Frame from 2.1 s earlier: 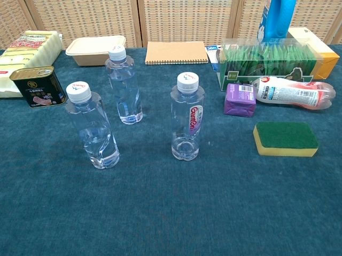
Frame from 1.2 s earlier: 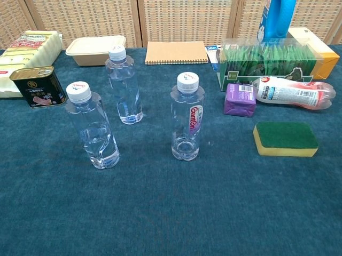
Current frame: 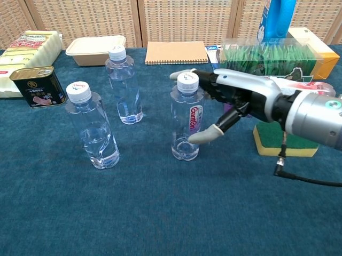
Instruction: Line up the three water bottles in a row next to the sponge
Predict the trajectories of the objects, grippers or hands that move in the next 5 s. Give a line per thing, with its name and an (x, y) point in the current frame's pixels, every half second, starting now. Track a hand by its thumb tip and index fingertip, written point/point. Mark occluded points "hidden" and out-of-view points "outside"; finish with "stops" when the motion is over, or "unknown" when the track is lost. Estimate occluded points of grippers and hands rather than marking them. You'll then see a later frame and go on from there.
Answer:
clear water bottle with red lettering: (187, 117) (189, 115) (211, 100) (254, 93) (260, 103) (256, 106) stops
left robot hand: outside outside outside outside outside outside outside outside outside (36, 151)/(64, 77) (83, 148)/(106, 94)
right robot hand: (189, 140)/(172, 76) (180, 130)/(171, 95) (198, 110)/(197, 87) (242, 103)/(239, 83) (248, 114)/(248, 85) (252, 121)/(240, 79) (257, 124)/(241, 66) outside outside outside outside

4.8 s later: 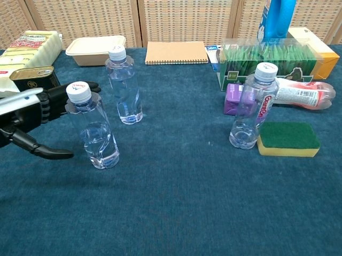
clear water bottle with white cap: (93, 126) (91, 130) (116, 106) (150, 90) (186, 90) (201, 98) (207, 105) stops
left robot hand: (72, 155)/(97, 85) (99, 138)/(120, 108) (127, 111)/(141, 95) (164, 93)/(172, 84) (201, 92)/(205, 82) (216, 100)/(217, 88) (222, 107)/(224, 94) (220, 110)/(222, 64) (212, 75)/(213, 15) outside (85, 48)/(87, 6)

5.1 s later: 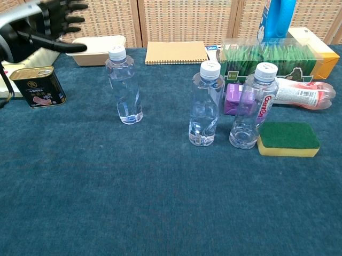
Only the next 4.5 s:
clear water bottle with white cap: (125, 86) (125, 86) (125, 85) (134, 85) (149, 99) (161, 99) (159, 100) (158, 100) stops
left robot hand: (85, 48)/(87, 6) (115, 95)/(116, 52) (131, 91)/(136, 65) (142, 91)/(148, 76) (156, 108)/(164, 90) (168, 109)/(174, 90) (167, 108)/(174, 90) (166, 110)/(173, 73) (154, 110)/(160, 58) (99, 84)/(109, 21)

